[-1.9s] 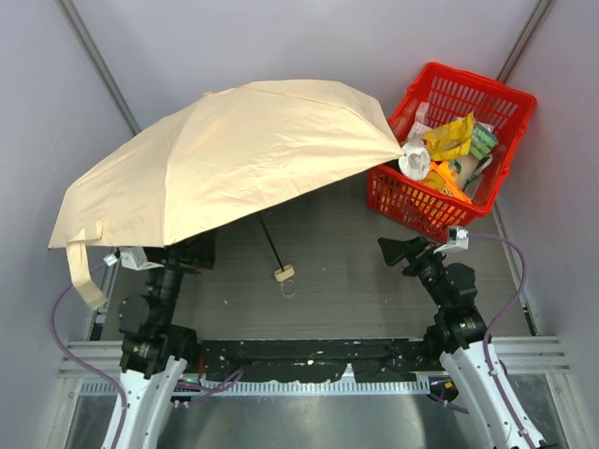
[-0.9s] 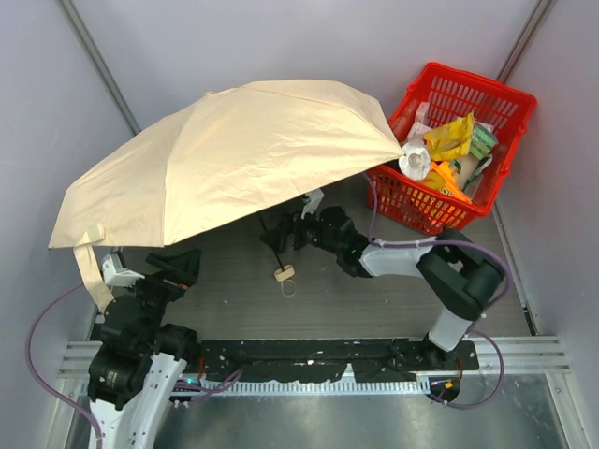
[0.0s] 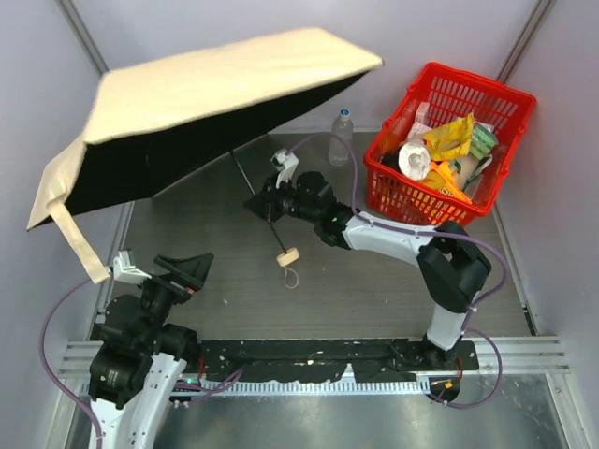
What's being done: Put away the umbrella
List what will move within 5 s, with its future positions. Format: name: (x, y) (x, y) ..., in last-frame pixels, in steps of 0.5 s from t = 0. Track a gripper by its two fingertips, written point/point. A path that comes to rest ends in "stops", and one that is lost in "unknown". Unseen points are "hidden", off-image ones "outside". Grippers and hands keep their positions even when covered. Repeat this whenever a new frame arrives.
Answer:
beige umbrella with black lining: (198, 120) (155, 68) (173, 75) (205, 78) (201, 79) (200, 72) (199, 70) (198, 69) (195, 72) (197, 81) (172, 94)
robot's left gripper: (193, 264)/(209, 252) (210, 247)/(220, 238) (235, 205)/(237, 200) (212, 171)/(216, 159) (230, 159)/(240, 143) (207, 89)/(218, 67) (208, 67)/(216, 46) (192, 54)/(198, 33) (205, 50)/(210, 32) (208, 49)/(209, 46) (197, 88)/(198, 85)
robot's right gripper: (245, 205)/(246, 204) (243, 153)/(244, 152) (266, 155)/(266, 155) (259, 178)/(261, 177) (251, 185)/(254, 184) (260, 182)/(264, 181) (262, 185)/(265, 184) (265, 183)/(268, 181) (261, 185)/(265, 184) (258, 188)/(261, 186) (249, 193)/(252, 192)

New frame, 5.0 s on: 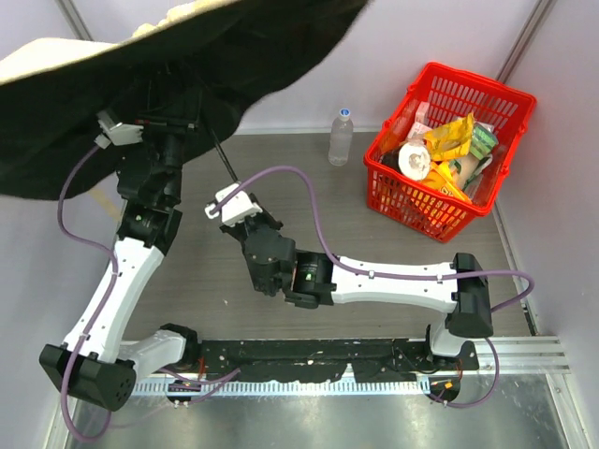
beige umbrella with black lining: (168, 95) (229, 143) (265, 159) (280, 158) (286, 175) (288, 203) (290, 227) (289, 226) (289, 225) (289, 223) (289, 220)
robot's left gripper: (199, 92)/(199, 89) (265, 161)/(266, 158) (267, 188)/(271, 174) (256, 261)/(261, 259) (166, 211)/(182, 210) (228, 203)/(250, 201) (266, 183)/(283, 193) (230, 206)/(241, 222) (256, 183)/(269, 187) (231, 196)/(243, 190) (253, 184)/(264, 182)
robot's right gripper: (248, 193)/(251, 191) (262, 175)/(265, 174) (268, 194)/(271, 193) (290, 166)/(292, 165) (291, 199)/(293, 198) (294, 223)/(294, 220) (294, 227)/(294, 224) (297, 233)/(297, 231) (295, 231)/(295, 229) (293, 231)/(293, 229) (292, 227)/(292, 225)

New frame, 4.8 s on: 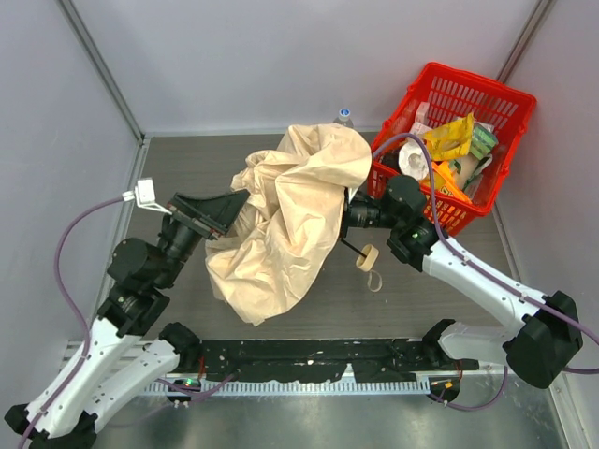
beige umbrella with black lining: (290, 221) (286, 218) (279, 222) (252, 239) (246, 250) (241, 258) (237, 253) (232, 254) (236, 259) (249, 262) (259, 267)
robot's left gripper: (238, 193)/(249, 188) (264, 172)/(273, 172) (261, 178)/(263, 178) (238, 193)/(241, 193) (244, 203)/(247, 203) (262, 209)/(264, 210) (238, 199)/(241, 198) (232, 199)/(235, 198) (231, 205)/(234, 204) (259, 221)/(261, 222) (268, 225)/(271, 226)
robot's right gripper: (292, 227)/(293, 225) (290, 229)/(291, 227) (296, 242)/(305, 223) (330, 229)/(347, 209) (277, 239)/(293, 211) (267, 244)/(285, 215) (269, 268)/(294, 237) (257, 262)/(283, 234) (273, 235)/(273, 235) (291, 232)/(298, 223) (309, 257)/(328, 227)

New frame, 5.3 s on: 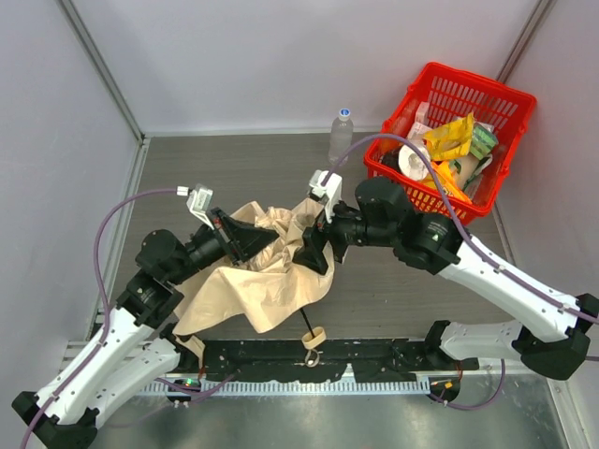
beige umbrella with black lining: (262, 269) (268, 270) (265, 274) (268, 260) (306, 173) (311, 150) (308, 222) (309, 234) (310, 245) (312, 250) (312, 252)
robot's left gripper: (275, 229)/(277, 231) (286, 230)/(286, 232) (280, 233)/(280, 235) (256, 223)/(262, 246) (163, 211)/(189, 211) (170, 235)/(194, 236) (180, 252)/(200, 242) (217, 275)/(235, 258) (245, 280)/(258, 263) (261, 277)/(270, 257) (268, 275)/(275, 253)
robot's right gripper: (293, 257)/(310, 227) (270, 268)/(278, 240) (260, 263)/(261, 253) (266, 261)/(268, 254) (297, 141)/(305, 134) (285, 177)/(286, 170) (294, 265)/(293, 257) (297, 274)/(298, 266) (295, 277)/(296, 270) (290, 283)/(291, 278) (289, 285)/(291, 281)

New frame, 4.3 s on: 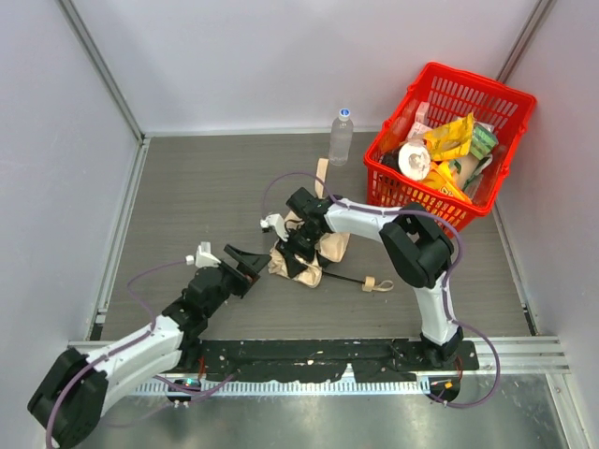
beige umbrella with black lining: (312, 249) (312, 251) (312, 253) (312, 254) (315, 254) (317, 254) (320, 260) (317, 262) (313, 263) (309, 264) (304, 260)
robot's left gripper: (257, 273)/(268, 255) (266, 274)/(273, 253) (271, 275)/(276, 251) (269, 279)/(275, 253) (279, 271)/(285, 247) (282, 261)/(282, 259) (282, 261)/(283, 258) (278, 268)/(279, 264) (274, 271)/(275, 269) (272, 266)/(272, 265) (250, 283)/(261, 261)
robot's right gripper: (291, 279)/(293, 274) (289, 286)/(290, 282) (289, 285)/(290, 281) (289, 285)/(290, 281) (290, 282)/(292, 278) (291, 280)/(293, 276) (287, 280)/(299, 263) (284, 274)/(300, 249) (292, 290)/(309, 264) (293, 277)/(295, 273) (286, 276)/(289, 273)

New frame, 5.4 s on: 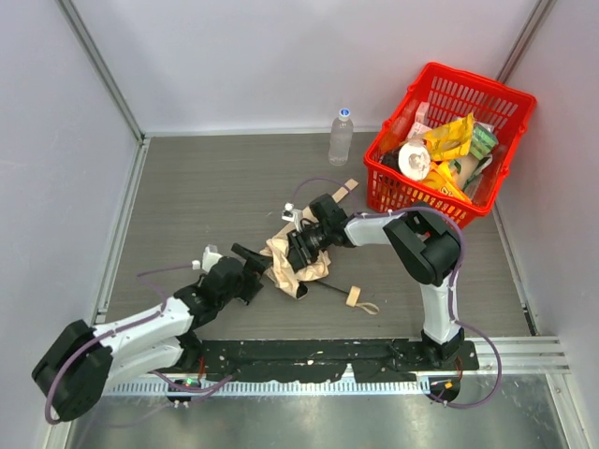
robot's left gripper: (261, 282)/(273, 258) (270, 270)/(279, 245) (274, 259)/(275, 258) (273, 262)/(274, 261) (272, 264)/(273, 263) (273, 263)/(273, 262) (271, 266)/(274, 260) (257, 282)/(271, 260) (264, 275)/(279, 256) (268, 276)/(280, 255) (273, 274)/(286, 255)
robot's right gripper: (284, 275)/(286, 273) (284, 274)/(286, 273) (284, 272)/(287, 270) (292, 265)/(307, 253) (275, 290)/(288, 263) (281, 276)/(293, 258) (285, 270)/(288, 266) stops

